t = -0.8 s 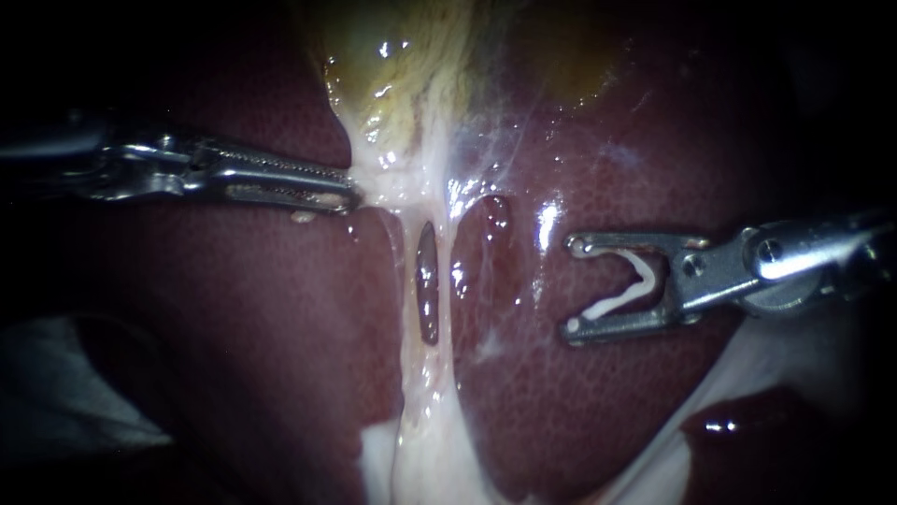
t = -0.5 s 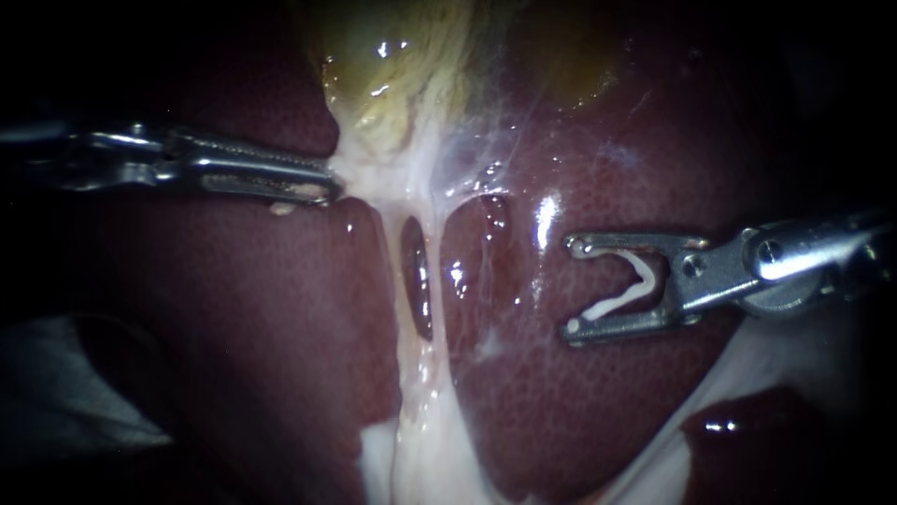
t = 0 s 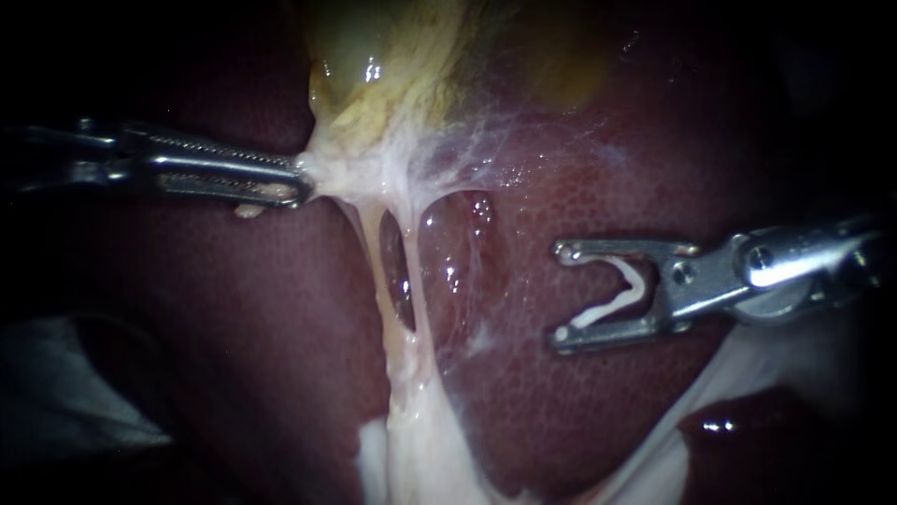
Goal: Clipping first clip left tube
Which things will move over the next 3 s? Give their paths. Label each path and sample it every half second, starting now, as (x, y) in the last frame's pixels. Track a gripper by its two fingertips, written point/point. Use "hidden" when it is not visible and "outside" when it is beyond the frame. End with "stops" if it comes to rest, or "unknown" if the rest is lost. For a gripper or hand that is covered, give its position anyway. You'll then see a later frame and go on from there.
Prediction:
white surgical clip: (611, 292) (502, 337) (457, 344) (435, 339) (404, 341) (381, 380) (376, 391)
yellowish duct tube: (383, 278) (384, 278) (384, 278) (384, 278) (383, 281) (374, 296) (374, 303)
right gripper: (556, 251)/(554, 341) (453, 295)/(444, 384) (411, 305)/(402, 390) (398, 302)/(385, 380) (359, 307)/(356, 389) (327, 358)/(343, 436) (324, 393)/(329, 421)

